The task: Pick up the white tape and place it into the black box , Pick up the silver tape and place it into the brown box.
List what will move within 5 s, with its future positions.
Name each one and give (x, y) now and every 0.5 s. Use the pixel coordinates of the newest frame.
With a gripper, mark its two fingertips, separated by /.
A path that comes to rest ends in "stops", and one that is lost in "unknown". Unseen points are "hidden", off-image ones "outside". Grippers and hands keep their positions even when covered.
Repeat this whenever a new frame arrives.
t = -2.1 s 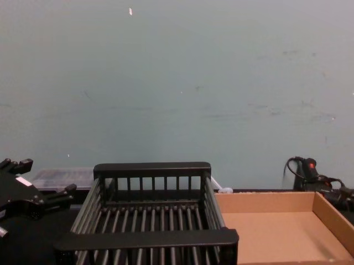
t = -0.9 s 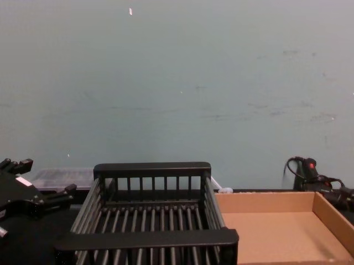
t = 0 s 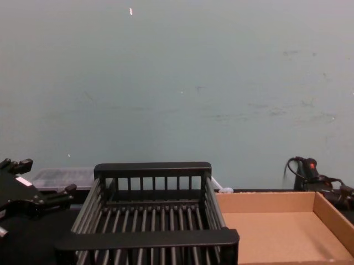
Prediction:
robot's right gripper: (344, 185)/outside (348, 187)/outside outside outside outside outside outside outside outside outside outside

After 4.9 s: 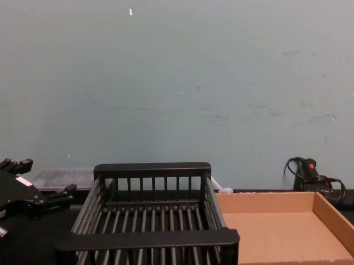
white tape roll: hidden hidden hidden (350, 263) (350, 258) (346, 246) (335, 230) (319, 206) (298, 188) (268, 181) (237, 177)
robot's right gripper: outside outside outside outside outside outside outside (337, 186)/(342, 185) (318, 171)/(323, 170) (283, 161)/(288, 160) (254, 159)/(258, 158)

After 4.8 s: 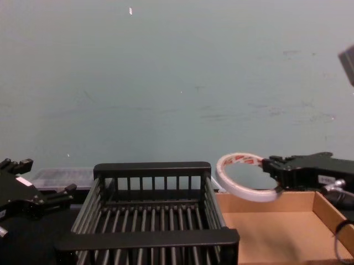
white tape roll: (248, 177) (221, 176) (200, 176) (182, 178) (175, 178) (174, 179) (174, 195) (175, 221) (175, 231) stops
robot's right gripper: (265, 160)/(270, 159) (238, 159)/(243, 158) (218, 159)/(222, 157) (199, 159)/(203, 157) (191, 160)/(196, 159) (192, 160)/(196, 158) (186, 162)/(199, 156) (178, 165)/(206, 153) (175, 166)/(210, 151) (182, 160)/(219, 147) (197, 165)/(236, 151)

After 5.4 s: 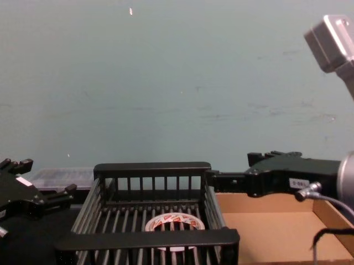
robot's right gripper: (210, 171)/(249, 157) (238, 191)/(276, 175) (248, 227)/(285, 206) (256, 258)/(293, 233) outside/(300, 259) outside outside outside outside outside outside

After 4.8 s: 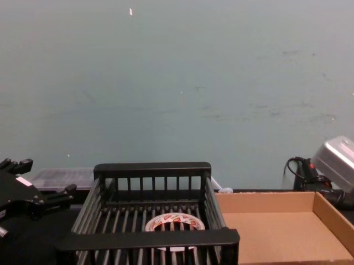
silver tape roll: hidden hidden hidden hidden hidden (258, 260) (256, 241) (257, 222) (262, 200) (268, 186) (269, 186)
robot's right gripper: outside outside outside outside outside (266, 245)/(273, 242) (264, 221)/(271, 218) (262, 206)/(270, 204) (271, 186)/(278, 185) (280, 173)/(287, 172) (279, 175)/(287, 175)

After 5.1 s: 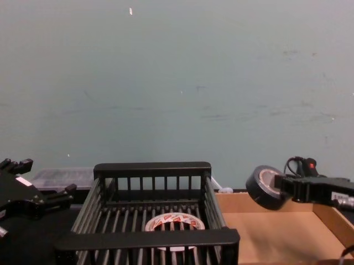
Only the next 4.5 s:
silver tape roll: (269, 188) (268, 202) (270, 211) (270, 210) (272, 223) (273, 235) (274, 240) stops
robot's right gripper: (279, 177)/(286, 177) (277, 190)/(285, 191) (281, 200)/(288, 200) (281, 200)/(288, 200) (273, 199)/(293, 199) (265, 199)/(301, 199) (264, 191)/(303, 190) (266, 191)/(307, 185) (274, 195)/(318, 187) (269, 208)/(312, 198)

